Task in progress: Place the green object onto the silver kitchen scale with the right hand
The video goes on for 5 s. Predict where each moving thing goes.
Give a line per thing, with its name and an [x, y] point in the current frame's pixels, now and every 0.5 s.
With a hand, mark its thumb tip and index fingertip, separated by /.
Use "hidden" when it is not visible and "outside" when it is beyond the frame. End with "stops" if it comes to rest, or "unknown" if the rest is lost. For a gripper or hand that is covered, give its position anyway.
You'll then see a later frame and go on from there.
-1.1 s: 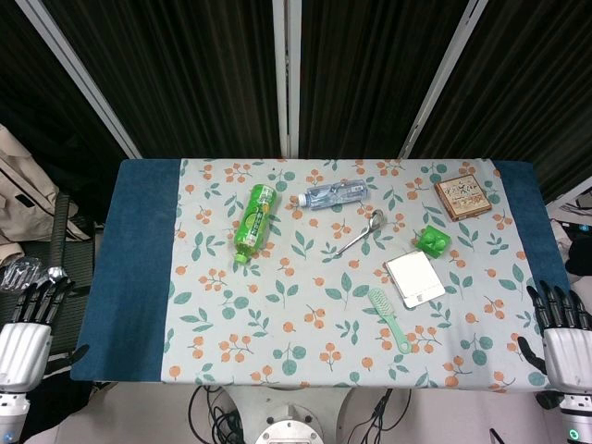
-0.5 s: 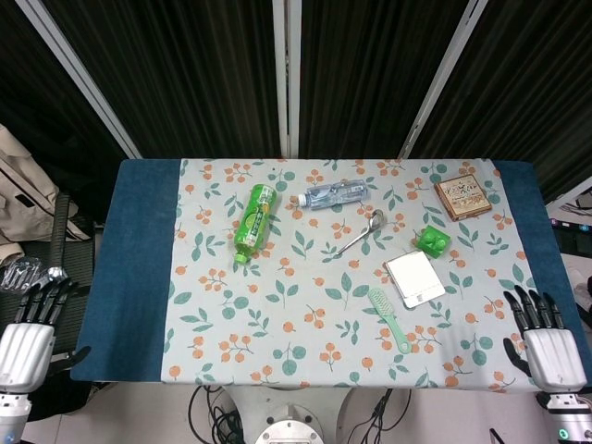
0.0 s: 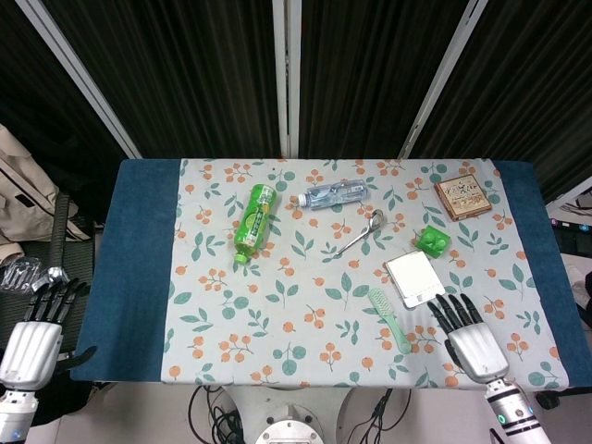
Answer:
left robot hand: [95, 348]/[85, 283] [93, 349]/[80, 284] [92, 348]/[79, 283] [91, 347]/[77, 283] [89, 347]/[76, 283] [88, 347]/[74, 283] stops
right robot hand: [446, 340]/[428, 302] [425, 337]/[405, 300] [420, 337]/[399, 300] [417, 335]/[396, 298] [418, 333]/[397, 296] [427, 316]/[407, 276] [448, 275]/[436, 229] [436, 245]/[430, 212] [426, 245]/[421, 217] [423, 246]/[415, 218] [424, 248]/[420, 224]

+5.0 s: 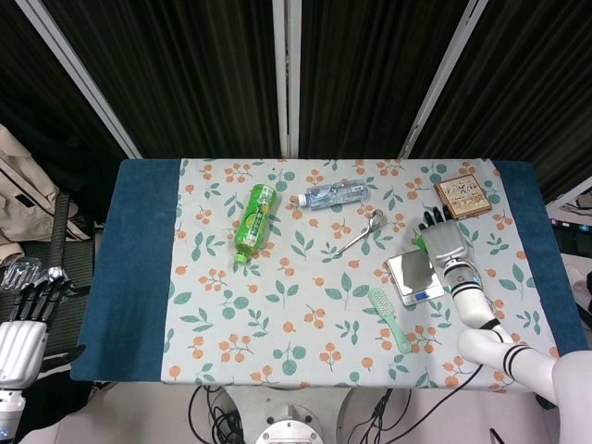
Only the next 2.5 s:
green toy block: [432, 241] [426, 236] [419, 263] [417, 267] stops
right robot hand: [425, 248]/[420, 225] [421, 244]/[415, 219] [414, 271]/[408, 250] [413, 276]/[405, 253] [411, 277]/[396, 246] [445, 288]/[425, 233]

